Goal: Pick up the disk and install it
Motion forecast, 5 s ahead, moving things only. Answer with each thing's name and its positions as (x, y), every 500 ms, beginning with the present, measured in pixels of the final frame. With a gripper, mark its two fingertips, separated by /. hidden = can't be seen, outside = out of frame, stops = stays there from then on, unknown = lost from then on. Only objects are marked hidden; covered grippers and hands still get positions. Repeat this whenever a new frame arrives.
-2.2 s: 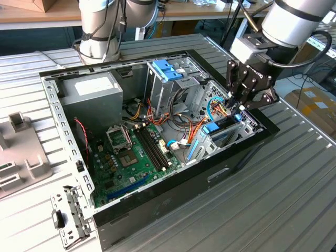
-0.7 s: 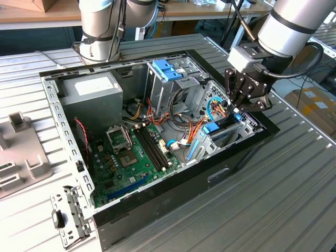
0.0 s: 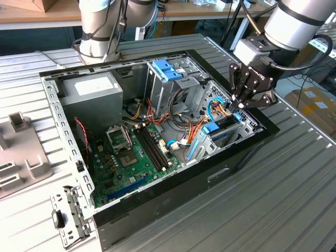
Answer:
gripper: (235, 109)/(235, 109) (238, 105)/(239, 106) (241, 103)/(242, 103) (243, 101)/(243, 101) (243, 101)/(244, 101) (243, 101)/(244, 101) (243, 101)/(244, 101) (241, 98)/(246, 104) (239, 98)/(246, 105) (235, 98)/(242, 106) (231, 99)/(238, 106)

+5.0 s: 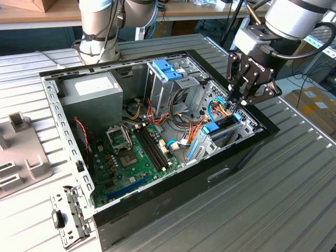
gripper: (231, 99)/(238, 106) (229, 100)/(236, 108) (228, 101)/(235, 109) (229, 102)/(234, 108) (231, 104)/(232, 106) (231, 104)/(232, 106) (229, 106)/(231, 107) (229, 108)/(230, 110) (229, 108)/(230, 110) (230, 109)/(232, 111) (231, 110)/(233, 112)

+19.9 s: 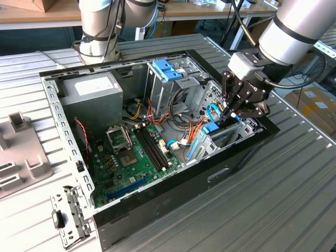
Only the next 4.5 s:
gripper: (226, 115)/(228, 117) (225, 114)/(229, 119) (226, 113)/(230, 117) (228, 109)/(231, 114) (229, 111)/(229, 111) (227, 114)/(227, 114) (226, 116)/(226, 116) (228, 112)/(228, 112) (230, 110)/(230, 111) (233, 109)/(233, 109)

